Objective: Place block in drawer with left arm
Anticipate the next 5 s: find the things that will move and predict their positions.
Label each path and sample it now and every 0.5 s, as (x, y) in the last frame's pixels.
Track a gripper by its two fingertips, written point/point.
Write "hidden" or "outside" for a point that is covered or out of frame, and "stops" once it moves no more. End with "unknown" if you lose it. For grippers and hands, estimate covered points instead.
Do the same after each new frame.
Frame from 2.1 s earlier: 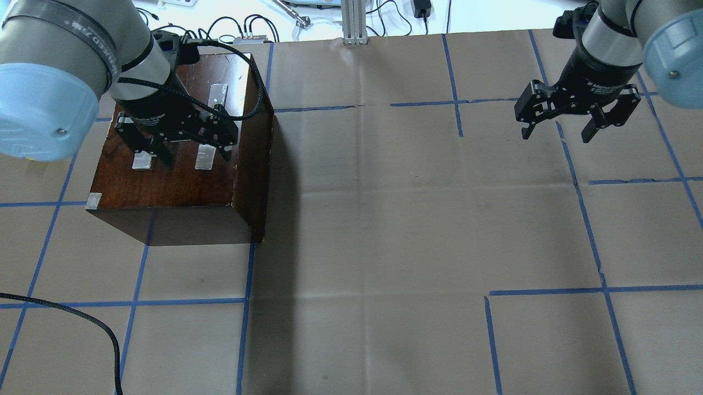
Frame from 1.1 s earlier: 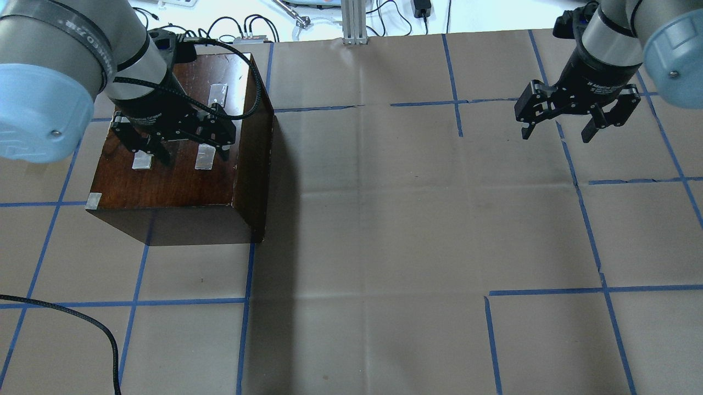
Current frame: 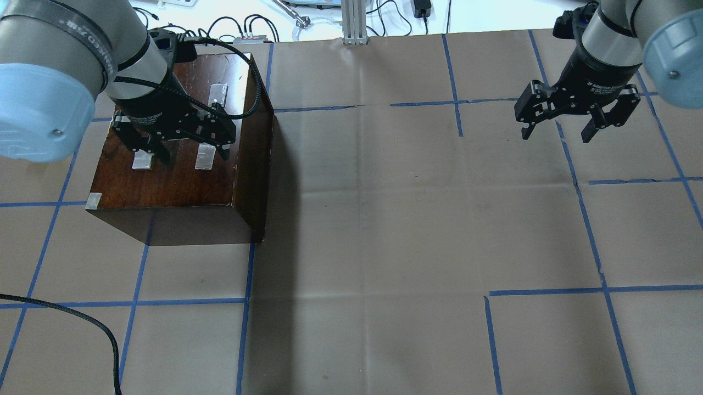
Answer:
robot's left gripper: (173, 160)/(226, 155) (172, 161)/(226, 156) (158, 160)/(212, 154) (85, 151)/(137, 142) (42, 147)/(89, 141) (49, 141)/(86, 136) (64, 149)/(96, 140) (80, 145)/(108, 135) (87, 148)/(113, 138) (91, 151)/(117, 140) (93, 153)/(119, 142)

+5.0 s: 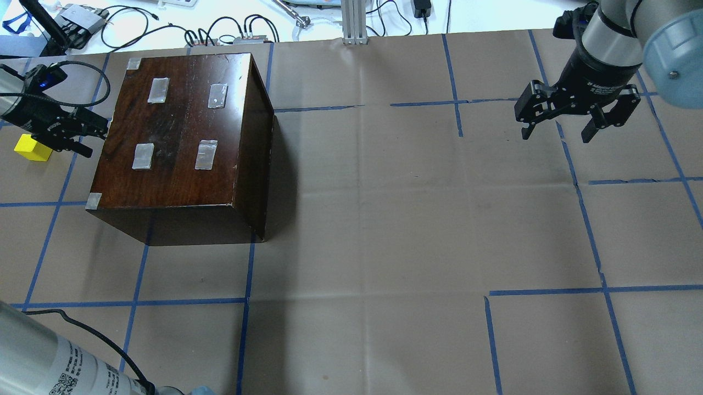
light wooden drawer: hidden (153, 147) (136, 148) (127, 148) (116, 149) (99, 150) (92, 151) stops
robot's left gripper: (93, 153)/(119, 142) (82, 153)/(110, 144) (59, 154)/(91, 148) (47, 154)/(79, 148) (34, 157)/(67, 151) (21, 158)/(54, 153) (11, 158)/(44, 154) (0, 157)/(34, 153) outside/(23, 135) (8, 136)/(40, 135) (22, 144)/(52, 144)

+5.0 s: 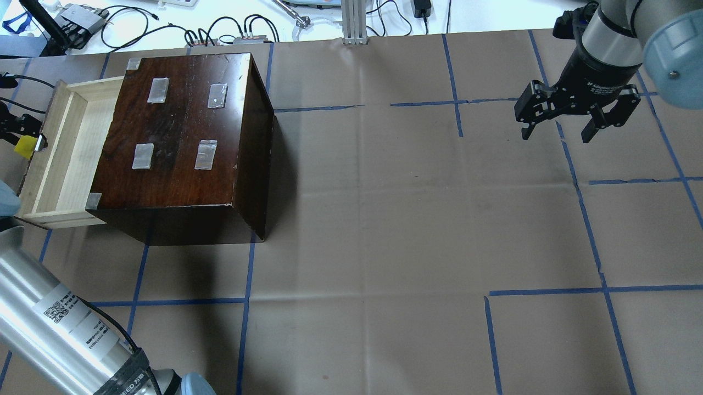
yellow block: (30, 146) (27, 144) (13, 135) (8, 115) (49, 133) (78, 154) (83, 157) stops
robot's left gripper: (21, 143)/(52, 143) (25, 147)/(52, 148) (8, 136)/(28, 137) outside/(5, 109) (47, 136)/(69, 135) (79, 158)/(100, 156) (86, 160)/(106, 158) (82, 157)/(106, 155) (61, 139)/(93, 138) (53, 110)/(99, 109) (123, 105)/(172, 105)

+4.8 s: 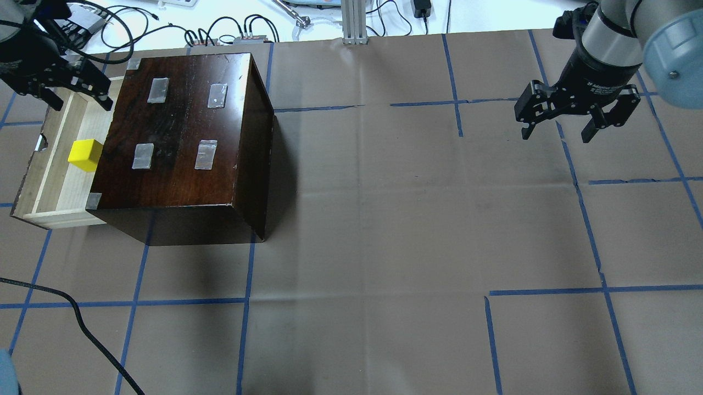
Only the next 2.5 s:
robot's left gripper: (97, 106)/(145, 105) (158, 107)/(209, 108) (173, 132)/(225, 132) stops

